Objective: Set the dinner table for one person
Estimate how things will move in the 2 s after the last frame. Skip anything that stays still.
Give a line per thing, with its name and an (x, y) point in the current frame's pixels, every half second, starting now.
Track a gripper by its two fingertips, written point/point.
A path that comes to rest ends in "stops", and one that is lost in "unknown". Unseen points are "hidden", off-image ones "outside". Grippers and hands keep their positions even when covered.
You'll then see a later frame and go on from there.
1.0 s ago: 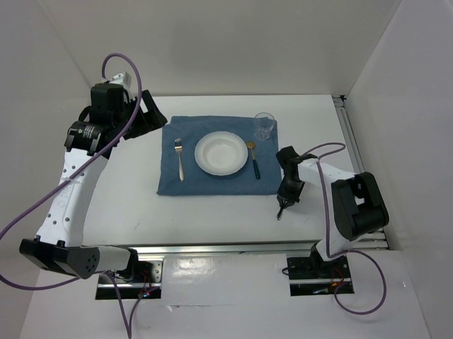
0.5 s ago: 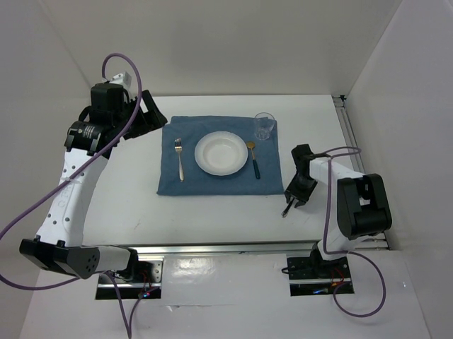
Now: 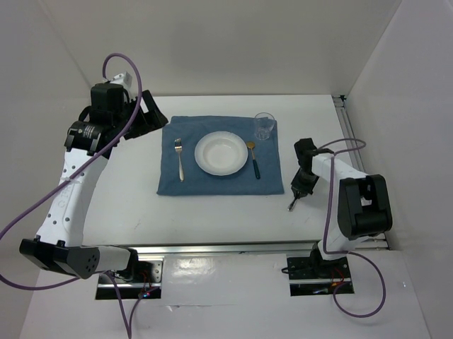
silver table knife: (300, 193) (281, 165) (264, 165) stops
robot's right gripper: (297, 196)/(299, 196) (277, 163)/(278, 164) (263, 170)/(265, 170) (258, 162)/(270, 163) (296, 134)/(319, 144)

